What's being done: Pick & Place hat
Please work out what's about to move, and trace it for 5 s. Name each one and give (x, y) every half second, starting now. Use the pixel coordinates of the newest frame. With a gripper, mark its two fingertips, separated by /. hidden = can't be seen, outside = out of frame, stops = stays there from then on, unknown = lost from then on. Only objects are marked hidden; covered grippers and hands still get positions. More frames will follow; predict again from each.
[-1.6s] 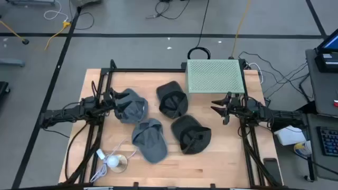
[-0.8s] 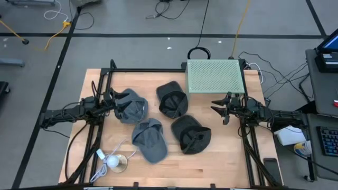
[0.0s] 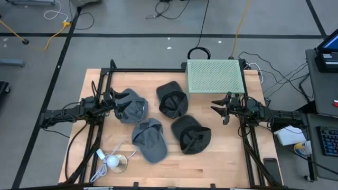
robot's right gripper: (210, 108)/(211, 104) (210, 108)/(211, 104) (210, 108)/(211, 104) (210, 107)/(211, 103) (213, 101)/(214, 97) (211, 96)/(213, 92) (210, 92)/(213, 88) (211, 86)/(214, 84) (206, 95)/(210, 94) (206, 112)/(211, 110) (205, 109)/(210, 107)

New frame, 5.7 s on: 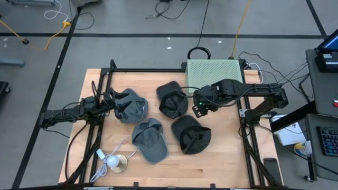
dark gray baseball cap: (191, 135) (191, 135) (191, 135) (191, 135) (191, 135) (190, 135) (192, 139) (194, 134) (198, 117) (193, 110) (193, 105)
robot's right gripper: (203, 111)/(212, 107) (199, 114)/(206, 110) (197, 117)/(204, 114) (195, 122)/(202, 118) (190, 124)/(196, 121) (191, 126)/(193, 125) (192, 130)/(193, 130) (196, 123)/(196, 123) (201, 107)/(201, 107) (200, 98)/(200, 98) (200, 96)/(200, 96)

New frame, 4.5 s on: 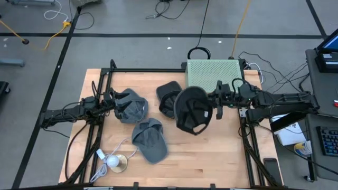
dark gray baseball cap: (193, 110) (193, 105) (190, 97) (187, 84) (186, 77) (185, 74) (183, 71) (181, 74) (178, 77) (170, 90) (159, 109)
robot's left gripper: (130, 95)/(132, 102) (130, 95)/(132, 102) (130, 94)/(131, 101) (120, 87)/(119, 95) (119, 70)/(118, 81) (145, 60)/(146, 73) (167, 62)/(169, 76) (166, 65)/(167, 66) (165, 65)/(165, 66) (157, 85)/(157, 85) (136, 101)/(136, 101)
robot's right gripper: (200, 98)/(200, 98) (200, 96)/(200, 96) (201, 86)/(201, 85) (201, 82)/(201, 81) (198, 69)/(198, 69) (196, 60)/(196, 59) (196, 60)/(196, 59) (194, 65)/(195, 63) (200, 82)/(203, 72) (212, 82)/(213, 77) (209, 88)/(209, 87)

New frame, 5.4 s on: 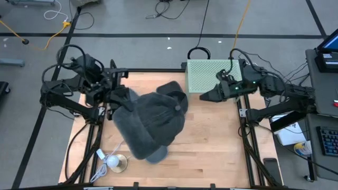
dark gray baseball cap: (149, 125) (168, 120) (181, 116) (185, 116) (193, 114) (219, 102) (205, 87) (199, 74) (203, 69) (203, 71) (202, 73)
robot's left gripper: (133, 112)/(133, 112) (153, 109)/(153, 109) (163, 106)/(163, 106) (164, 106)/(164, 106) (173, 96)/(170, 103) (173, 104)/(169, 111) (172, 103)/(169, 110) (170, 103)/(167, 111) (170, 100)/(167, 107) stops
robot's right gripper: (200, 97)/(199, 99) (195, 99)/(193, 101) (197, 103)/(195, 105) (210, 101)/(209, 101) (223, 97)/(222, 97) (229, 93)/(228, 93) (215, 73)/(214, 73) (207, 56)/(207, 56) (205, 54)/(205, 54) (203, 59)/(203, 59) (207, 60)/(207, 60)

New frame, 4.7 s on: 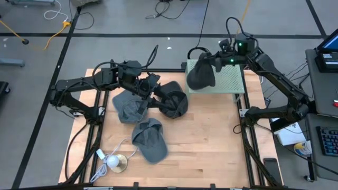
robot's right gripper: (203, 60)/(203, 59) (208, 60)/(208, 59) (212, 64)/(213, 63) (214, 65)/(216, 64) (218, 59)/(225, 58) (203, 74)/(206, 68) (193, 86)/(193, 79) (188, 88)/(188, 81) (188, 83)/(188, 76) (185, 91)/(186, 83) (186, 110)/(186, 102)

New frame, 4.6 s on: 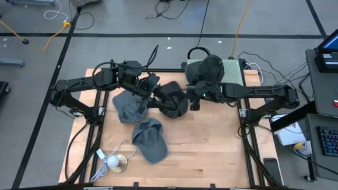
dark gray baseball cap: (172, 99) (172, 99) (172, 99) (173, 100) (177, 107) (183, 118) (192, 133) (195, 139) stops
robot's left gripper: (170, 100)/(167, 107) (167, 99)/(165, 105) (157, 97)/(154, 104) (148, 97)/(144, 104) (145, 96)/(142, 104) (147, 96)/(144, 104) (150, 97)/(148, 105) stops
robot's right gripper: (185, 94)/(186, 87) (186, 112)/(185, 105) (176, 117)/(175, 110) (174, 118)/(172, 112) (181, 120)/(181, 119) (197, 139)/(197, 139) (204, 157)/(204, 156) (207, 168)/(207, 161) (200, 129)/(206, 125) (201, 115)/(207, 114) (199, 125)/(205, 125)

